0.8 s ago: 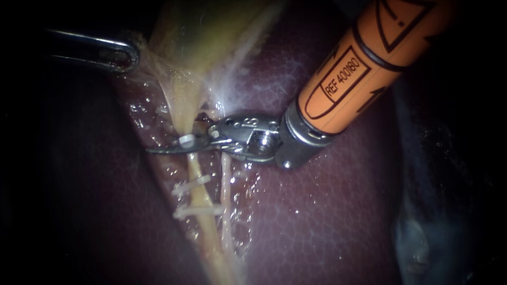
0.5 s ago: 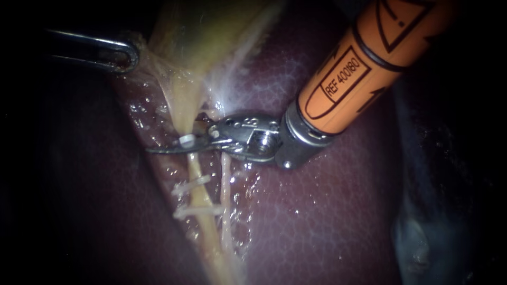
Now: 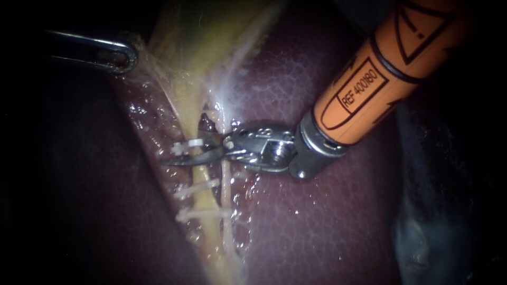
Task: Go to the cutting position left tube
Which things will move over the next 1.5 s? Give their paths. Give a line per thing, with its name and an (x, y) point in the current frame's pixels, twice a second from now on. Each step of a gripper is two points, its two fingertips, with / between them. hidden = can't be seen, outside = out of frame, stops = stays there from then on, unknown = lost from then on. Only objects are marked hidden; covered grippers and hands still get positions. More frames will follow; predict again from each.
yellow tube with white clips: (203, 187) (204, 185) (198, 186) (192, 187)
right gripper: (161, 163)/(174, 149) (170, 190)/(171, 186) (164, 194)/(156, 180) (158, 198)/(141, 174)

